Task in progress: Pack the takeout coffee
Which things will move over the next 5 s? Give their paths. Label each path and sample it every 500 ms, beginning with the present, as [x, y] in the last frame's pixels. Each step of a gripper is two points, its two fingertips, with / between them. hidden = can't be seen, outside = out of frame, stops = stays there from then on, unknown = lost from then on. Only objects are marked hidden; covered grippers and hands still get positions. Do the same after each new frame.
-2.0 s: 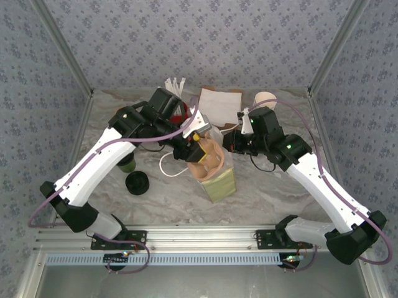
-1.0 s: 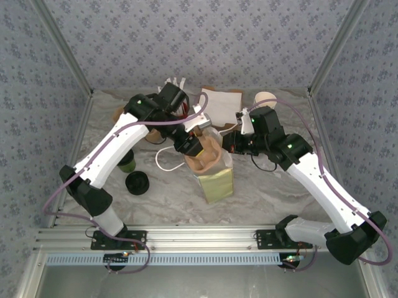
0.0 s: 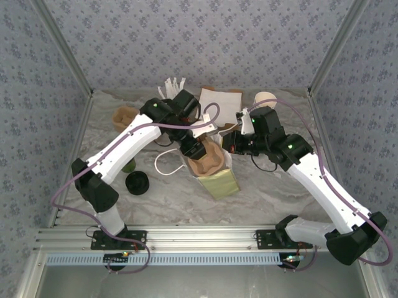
brown pulp cup carrier: [205, 155] [208, 159] [214, 158] [216, 158] [217, 159] [218, 159] [220, 161] [221, 162] hidden hidden hidden
paper bag with white handles: [210, 165] [213, 165] [215, 168] [217, 169] [218, 169] [220, 168] stops
robot's left gripper: [199, 149]/[203, 155] [203, 153]/[207, 160] [209, 153]/[212, 162] [209, 155]/[212, 164] [211, 157]/[213, 166] [212, 160]/[213, 169] [213, 163]/[214, 172] [214, 165]/[216, 174] [215, 169]/[216, 177] [214, 171]/[216, 180] [214, 173]/[215, 181]
robot's right gripper: [221, 143]/[222, 143] [223, 143]/[223, 143] [232, 146]/[233, 147] [234, 147]/[235, 147] [237, 147]/[237, 148] [239, 147]/[239, 147] [240, 147]/[241, 147] stops

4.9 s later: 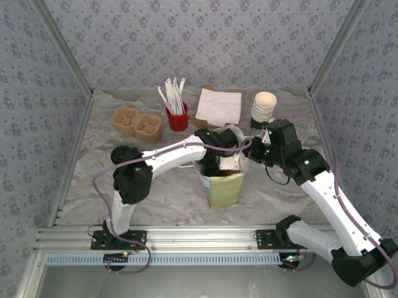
paper bag with white handles: [222, 168] [222, 167] [221, 166] [221, 165] [221, 163] [220, 164] [220, 164] [221, 162] stops
robot's left gripper: [214, 172]/[215, 181] [213, 170]/[215, 184] [212, 162]/[215, 184] [210, 156]/[214, 178] [209, 151]/[213, 174] [210, 132]/[216, 158] [183, 103]/[204, 125] [107, 124]/[136, 123] [102, 149]/[128, 142] [107, 152]/[133, 146] [101, 164]/[125, 155]
robot's right gripper: [243, 148]/[244, 148] [243, 148]/[244, 148] [241, 147]/[242, 147] [240, 144]/[240, 145] [239, 143]/[240, 143] [238, 146]/[239, 146] [238, 144]/[239, 144] [240, 142]/[241, 142] [240, 137]/[247, 141] [255, 128]/[263, 132] [251, 135]/[258, 138]

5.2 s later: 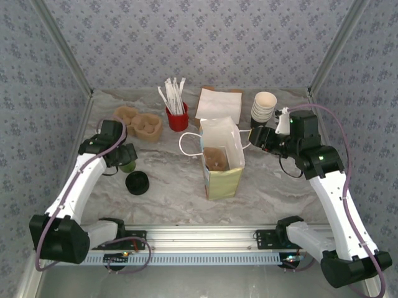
green coffee cup with black lid: [125, 161] [125, 161] [125, 161] [125, 161] [125, 161] [125, 161] [125, 161] [126, 158] [129, 148] [133, 135] [149, 122]
robot's left gripper: [106, 163]/[129, 155] [109, 158]/[130, 151] [110, 158]/[131, 152] [111, 158]/[131, 152] [112, 159]/[131, 154] [113, 158]/[131, 154] [113, 156]/[131, 152] [114, 156]/[130, 152] [115, 148]/[130, 144] [122, 130]/[138, 129] [135, 116]/[153, 118]
robot's right gripper: [250, 135]/[257, 138] [249, 135]/[257, 138] [248, 135]/[256, 138] [248, 135]/[256, 138] [248, 135]/[256, 138] [248, 136]/[255, 139] [247, 137]/[255, 140] [247, 137]/[254, 141] [246, 136]/[253, 139] [243, 136]/[250, 139] [238, 140]/[245, 143]

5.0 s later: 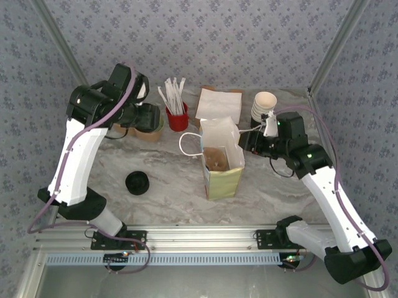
brown pulp cup carrier: [216, 164] [214, 164] [204, 168] [202, 166] [209, 164] stops
paper bag with white handles: [221, 160] [216, 160] [206, 162] [204, 160] [210, 159] [209, 160] stops
green coffee cup with black lid: [150, 121] [160, 116] [171, 116] [184, 120] [195, 125] [201, 133] [203, 137] [206, 139] [208, 139] [210, 139] [211, 140]
robot's left gripper: [135, 116]/[153, 117] [143, 112]/[161, 115] [149, 113]/[167, 116] [169, 116]/[187, 122] [180, 120]/[196, 126] [190, 125]/[205, 132] [191, 129]/[206, 135] [195, 131]/[210, 137] [201, 133]/[215, 139] [201, 131]/[216, 136] [203, 134]/[218, 138]
robot's right gripper: [238, 140]/[245, 143] [228, 145]/[231, 146] [216, 146]/[218, 146] [220, 144]/[221, 145] [225, 143]/[231, 147] [223, 148]/[229, 152] [219, 153]/[225, 156] [232, 148]/[238, 152] [234, 143]/[240, 146] [232, 146]/[234, 147] [231, 148]/[232, 149]

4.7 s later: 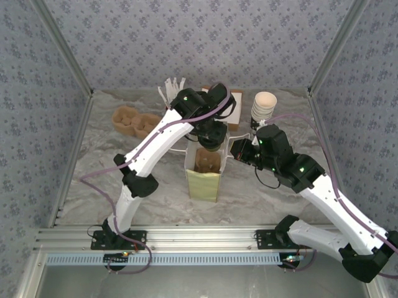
green coffee cup with black lid: [211, 138] [211, 141] [211, 143] [211, 145] [211, 146] [211, 147] [210, 149] [210, 152] [208, 154] stops
robot's left gripper: [202, 132]/[217, 137] [203, 134]/[218, 138] [202, 136]/[217, 139] [204, 138]/[219, 142] [203, 142]/[218, 146] [203, 139]/[217, 142] [204, 142]/[217, 146] [203, 143]/[217, 146] [201, 148]/[214, 151] stops
robot's right gripper: [232, 147]/[233, 147] [232, 151]/[232, 152] [233, 153]/[233, 153] stops

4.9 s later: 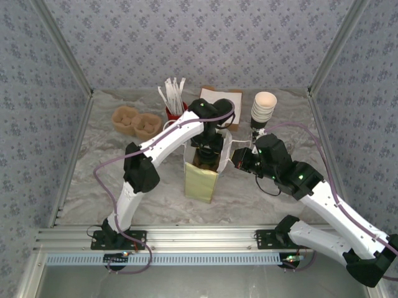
brown pulp cup carrier: [205, 166] [205, 166] [205, 166] [210, 164] [211, 163] [212, 163] stops
paper bag with white handles: [206, 163] [206, 163] [206, 163] [210, 159] [211, 158] [212, 157] stops
green coffee cup with black lid: [207, 155] [207, 154] [208, 155] [216, 154] [215, 156] stops
robot's left gripper: [201, 148]/[214, 151] [201, 149]/[214, 152] [201, 148]/[214, 151] [203, 136]/[222, 141] [208, 128]/[229, 133] [191, 116]/[214, 121] [150, 117]/[176, 122] [122, 125]/[144, 123] [136, 110]/[151, 105] [149, 105]/[159, 101] [156, 102]/[164, 99]
robot's right gripper: [232, 156]/[233, 156] [232, 157]/[233, 157] [233, 156]/[233, 157] [233, 156]/[234, 156] [234, 155]/[234, 156] [236, 155]/[237, 155] [240, 148]/[241, 149] [240, 144]/[241, 144] stops

